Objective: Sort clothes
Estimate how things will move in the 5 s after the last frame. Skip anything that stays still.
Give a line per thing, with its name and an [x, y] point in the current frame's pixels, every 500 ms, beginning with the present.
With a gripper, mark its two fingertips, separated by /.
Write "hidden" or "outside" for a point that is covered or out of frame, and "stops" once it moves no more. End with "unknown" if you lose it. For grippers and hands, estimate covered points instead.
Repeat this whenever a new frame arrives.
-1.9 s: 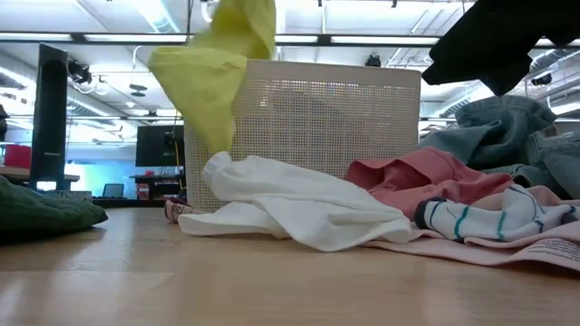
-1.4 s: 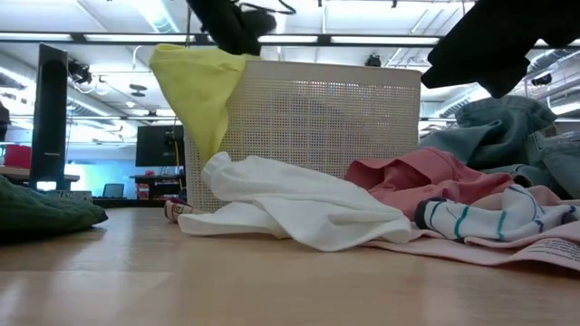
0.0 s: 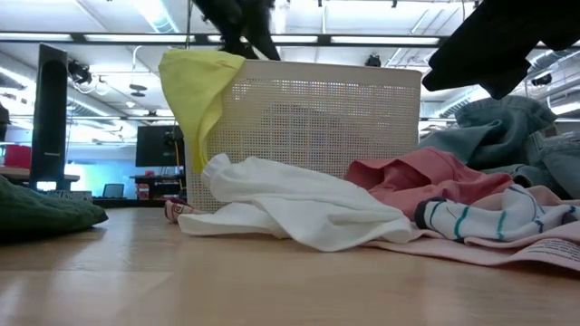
yellow cloth: [203, 93] [202, 93] [198, 94] [229, 57] [241, 67] [249, 89] [257, 112] stops
robot's left gripper: [269, 72]/[279, 61] [201, 35]/[211, 24] [185, 65]/[191, 60] [229, 24]/[229, 24] [274, 29]/[275, 29] [301, 113]/[304, 111] [302, 124]/[311, 117] [302, 77]/[309, 66] [297, 32]/[303, 17] [273, 1]/outside outside
robot's right gripper: [432, 69]/[425, 85] [432, 69]/[425, 85] [431, 67]/[425, 84] [431, 67]/[424, 84] [431, 69]/[424, 85] [431, 70]/[424, 86] [431, 70]/[424, 86] [432, 72]/[425, 87] [430, 77]/[424, 91] [409, 86]/[407, 98] [403, 87]/[402, 99]

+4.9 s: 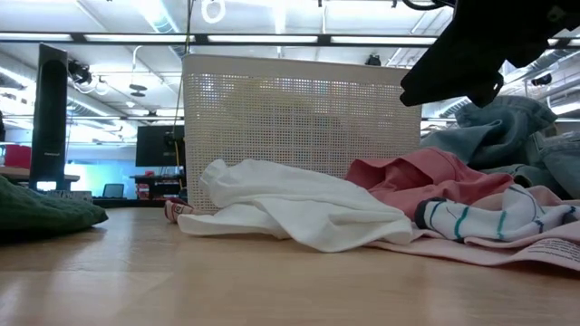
dark green garment: [38, 210] [38, 210] [38, 210] [38, 210] [38, 210] [39, 211] [38, 212] [61, 143] [119, 62] [201, 34] [217, 41]
gray garment: hidden hidden hidden hidden hidden hidden hidden hidden [25, 208] [55, 201] [62, 200]
robot's left gripper: outside [188, 14]/outside [142, 76]/[137, 59] [122, 104]/[117, 88] [80, 125]/[72, 108] outside outside outside outside outside [293, 4]/[293, 4]
robot's right gripper: [403, 88]/[402, 100] [400, 87]/[400, 100] [394, 89]/[395, 102] [394, 89]/[395, 102] [395, 90]/[396, 103] [399, 93]/[399, 105] [408, 98]/[406, 111] [448, 89]/[442, 103] [455, 70]/[448, 86] [460, 66]/[453, 82] [461, 73]/[453, 87]

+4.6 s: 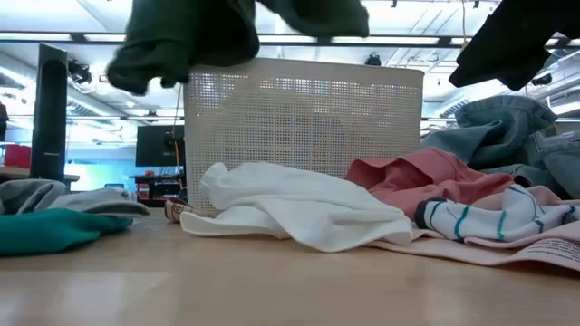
dark green garment: [217, 29] [217, 43] [216, 58] [216, 72] [216, 72] [216, 72] [216, 72] [224, 66] [260, 49] [282, 83] [299, 110]
robot's left gripper: outside [299, 30]/[299, 30] [323, 139]/[328, 137] [331, 104]/[341, 98] [314, 18]/[321, 5] outside [200, 3]/outside [215, 62]/[220, 57] [253, 6]/[253, 6] [285, 31]/[285, 31] [310, 137]/[317, 134]
robot's right gripper: [459, 67]/[452, 83] [461, 73]/[453, 88] [460, 74]/[453, 89] [462, 79]/[455, 93] [469, 80]/[461, 94] [469, 79]/[461, 93] [469, 77]/[461, 91] stops

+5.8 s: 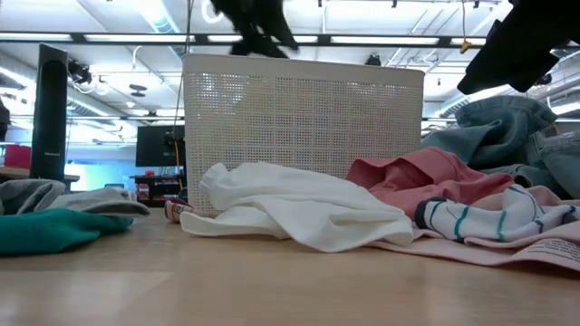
gray garment: [62, 200] [62, 200] [62, 200] [59, 200] [52, 197] [84, 121] [136, 29] hidden hidden hidden hidden
robot's left gripper: [290, 61]/[297, 49] [209, 10]/outside [71, 88]/[75, 76] outside outside outside outside outside [265, 95]/[269, 93] [261, 139]/[273, 135] [228, 30]/[236, 17]

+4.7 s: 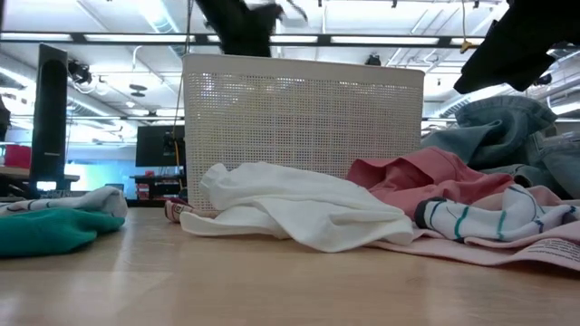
white striped sock: [71, 206] [71, 206] [71, 206] [71, 206] [67, 180] [97, 74] [209, 16] hidden hidden hidden hidden
robot's left gripper: [264, 91]/[275, 82] [195, 22]/[202, 5] [98, 112]/[104, 101] [40, 196]/[51, 188] [31, 192]/[31, 192] [102, 24]/[102, 24] outside [286, 47]/[287, 46] [296, 68]/[304, 57] outside [172, 13]/outside
robot's right gripper: [463, 76]/[456, 90] [464, 76]/[456, 89] [463, 74]/[456, 88] [463, 73]/[456, 87] [463, 73]/[456, 87] [462, 73]/[456, 87] [457, 73]/[452, 87] [461, 72]/[457, 86] [471, 88]/[466, 100] [481, 64]/[475, 78] [493, 59]/[494, 63]

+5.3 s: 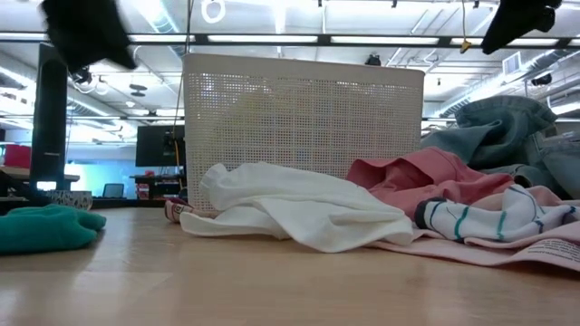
blue jeans: [512, 149] [512, 149] [512, 149] [512, 150] [514, 157] [519, 171] [513, 146] [490, 101] [421, 104] [434, 126] [444, 143]
robot's left gripper: [135, 68]/[129, 45] [157, 110]/[153, 101] [169, 103]/[166, 92] [179, 138]/[174, 131] [173, 150]/[167, 142] [172, 140]/[164, 129] stops
robot's right gripper: [484, 48]/[486, 52] [481, 64]/[493, 69] [472, 61]/[487, 70] [464, 86]/[482, 89] [488, 153]/[514, 150] [491, 213]/[511, 212] [497, 143]/[501, 143] [461, 23]/[465, 24] outside [282, 43]/[285, 45] [279, 161]/[286, 163]

